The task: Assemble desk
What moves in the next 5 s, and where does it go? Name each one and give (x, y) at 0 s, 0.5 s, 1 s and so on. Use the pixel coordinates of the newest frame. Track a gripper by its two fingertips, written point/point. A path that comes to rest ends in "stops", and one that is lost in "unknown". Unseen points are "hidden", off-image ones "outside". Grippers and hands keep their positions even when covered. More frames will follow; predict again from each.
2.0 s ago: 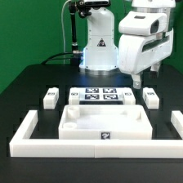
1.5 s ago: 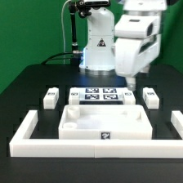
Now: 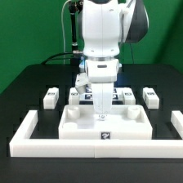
white square tabletop: (105, 122) (105, 124) (106, 125) (123, 127) (136, 129) stops
gripper: (102, 119)/(101, 108) (102, 114)/(102, 113) (102, 114)/(102, 113) (114, 116)/(114, 115) (132, 120)/(132, 119) (132, 123)/(131, 115) (133, 125)/(131, 113) (133, 125)/(131, 113) (136, 107)/(142, 97) (142, 101)/(157, 93) (146, 93)/(168, 89)

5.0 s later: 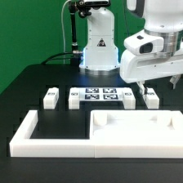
white table leg: (151, 98) (151, 98) (151, 98) (151, 98) (151, 98) (152, 98) (153, 91) (153, 84) (157, 73) (164, 63) (168, 64)
gripper: (146, 93)/(168, 89) (149, 96)/(172, 93) (146, 94)/(168, 93) (145, 96)/(167, 95) (146, 101)/(167, 100) (152, 101)/(161, 100) (151, 99)/(161, 99) (151, 80)/(162, 78) (157, 67)/(168, 64) (158, 63)/(169, 61) (162, 49)/(175, 47)

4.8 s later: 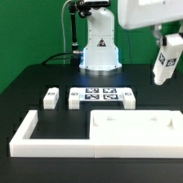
white table leg: (168, 58) (168, 71) (171, 83) (175, 94) (179, 102) (180, 105) (180, 105) (180, 107) (179, 113) stops
gripper: (164, 46)/(177, 43) (159, 51)/(172, 50) (162, 58)/(175, 57) (170, 73)/(181, 72) (174, 80)/outside (175, 87)/outside (175, 85)/outside (175, 86)/outside (174, 94)/outside (172, 94)/outside (166, 95)/outside

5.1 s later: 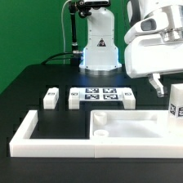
gripper: (166, 95)/outside (165, 91)/outside (167, 99)/outside (169, 100)/outside (174, 98)/outside (171, 98)/outside (170, 97)/outside (168, 97)/outside (166, 101)/outside (167, 104)/outside (172, 102)/outside

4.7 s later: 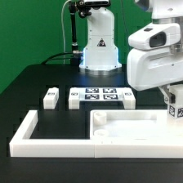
gripper: (170, 103)/outside (170, 101)/outside (171, 100)/outside (169, 98)/outside (160, 97)/outside (165, 103)/outside (171, 101)/outside (173, 101)/outside (178, 100)/outside (175, 99)/outside (166, 101)/outside

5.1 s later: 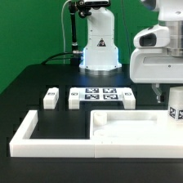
white square tabletop: (136, 129) (136, 129) (136, 129) (136, 128) (136, 128) (136, 125) (135, 128) stops
gripper: (166, 101)/outside (164, 102)/outside (172, 100)/outside (169, 99)/(181, 101) (174, 97)/(181, 102) (180, 97)/(181, 102) (180, 96)/(180, 104) (180, 95)/(181, 106) (181, 77)/outside (180, 76)/outside (175, 74)/outside

